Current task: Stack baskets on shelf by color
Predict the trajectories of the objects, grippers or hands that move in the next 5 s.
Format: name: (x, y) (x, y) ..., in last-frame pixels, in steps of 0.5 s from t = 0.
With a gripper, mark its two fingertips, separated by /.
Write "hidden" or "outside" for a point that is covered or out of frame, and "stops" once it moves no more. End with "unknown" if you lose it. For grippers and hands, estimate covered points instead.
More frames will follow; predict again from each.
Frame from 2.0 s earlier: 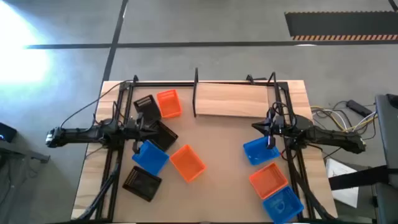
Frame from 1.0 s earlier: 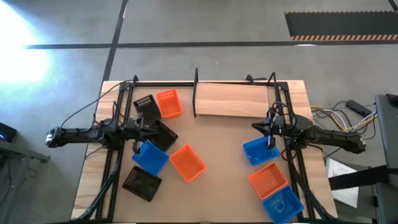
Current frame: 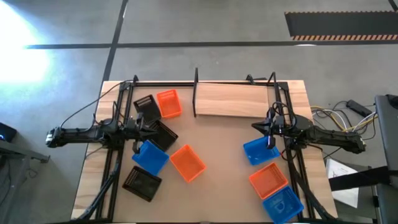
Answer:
orange plastic basket: (169, 103) (169, 103) (169, 103) (169, 103) (169, 103) (169, 103) (169, 103) (167, 99) (179, 85) (209, 94) (213, 97)
robot's left gripper: (159, 133)/(159, 134) (159, 134)/(159, 134) (158, 130)/(158, 131) (155, 114)/(155, 114) (171, 109)/(172, 110) (178, 110)/(181, 118) (170, 108)/(173, 115) (172, 113)/(172, 114) (184, 86)/(184, 86) (215, 106)/(215, 106) (211, 109)/(211, 109)

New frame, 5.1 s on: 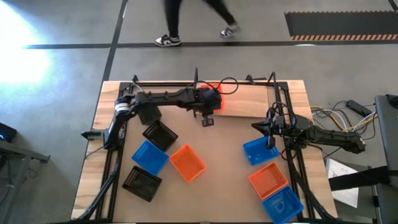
robot's left gripper: (211, 108)/(211, 109) (208, 101)/(210, 108) (239, 126)/(239, 128) (242, 122)/(243, 123) (247, 124)/(247, 124) (220, 110)/(220, 111) (213, 102)/(213, 109) (211, 106)/(211, 109) (217, 108)/(217, 108) (217, 105)/(217, 108) (210, 98)/(212, 104)

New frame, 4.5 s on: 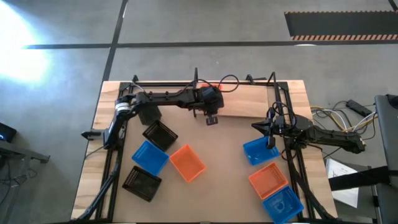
robot's left gripper: (217, 105)/(217, 108) (210, 98)/(212, 104) (185, 98)/(187, 104) (193, 102)/(197, 109) (197, 107)/(197, 108) (197, 109)/(197, 109) (194, 107)/(195, 108) (191, 104)/(193, 109) (185, 120)/(187, 126) (172, 136)/(175, 141) (170, 141)/(173, 145)

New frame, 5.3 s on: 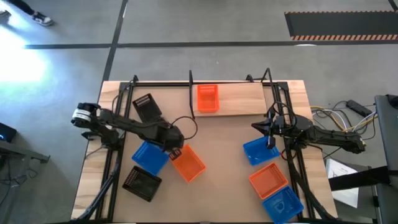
black plastic basket: (161, 133) (205, 119) (221, 109) (234, 98) stops
robot's left gripper: (174, 143)/(174, 143) (209, 132)/(209, 132) (238, 122)/(238, 122) (239, 110)/(239, 110) (237, 105)/(238, 108) (238, 101)/(239, 109) (217, 127)/(219, 135) (200, 122)/(203, 129) stops
robot's right gripper: (252, 125)/(252, 125) (252, 125)/(252, 125) (252, 125)/(252, 125) (252, 125)/(252, 125) (252, 125)/(252, 125) (252, 125)/(252, 125) (252, 125)/(252, 125) (253, 119)/(253, 119) (234, 120)/(235, 115) (224, 113)/(225, 107) (227, 110)/(227, 110)

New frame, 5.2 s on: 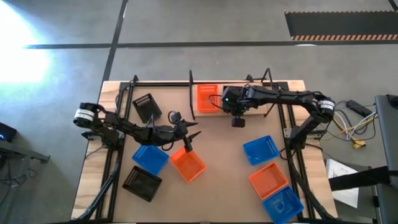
blue plastic basket: (261, 150) (261, 150) (261, 150) (261, 150) (261, 150) (261, 150) (253, 148) (245, 128) (254, 93) stops
robot's right gripper: (231, 109)/(231, 108) (231, 109)/(231, 108) (231, 103)/(232, 99) (244, 130)/(245, 127) (251, 155)/(253, 152) (242, 163)/(246, 158) (245, 166)/(245, 165) (249, 129)/(249, 128) (256, 102)/(256, 102) (258, 105)/(258, 105) (253, 107)/(253, 106)

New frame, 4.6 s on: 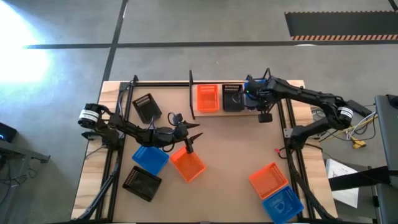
robot's left gripper: (200, 125)/(203, 132) (200, 125)/(203, 132) (200, 125)/(203, 133) (200, 126)/(203, 133) (201, 143)/(202, 151) (186, 164)/(189, 172) (164, 172)/(169, 178) (176, 168)/(180, 175) (209, 183)/(211, 193) (196, 168)/(200, 175) (197, 168)/(200, 176)
robot's right gripper: (256, 106)/(256, 106) (254, 106)/(254, 105) (255, 104)/(256, 99) (247, 124)/(248, 121) (238, 143)/(239, 142) (226, 152)/(226, 151) (215, 185)/(215, 183) (214, 202)/(214, 201) (237, 203)/(238, 201) (235, 200)/(235, 199) (235, 199)/(235, 198)

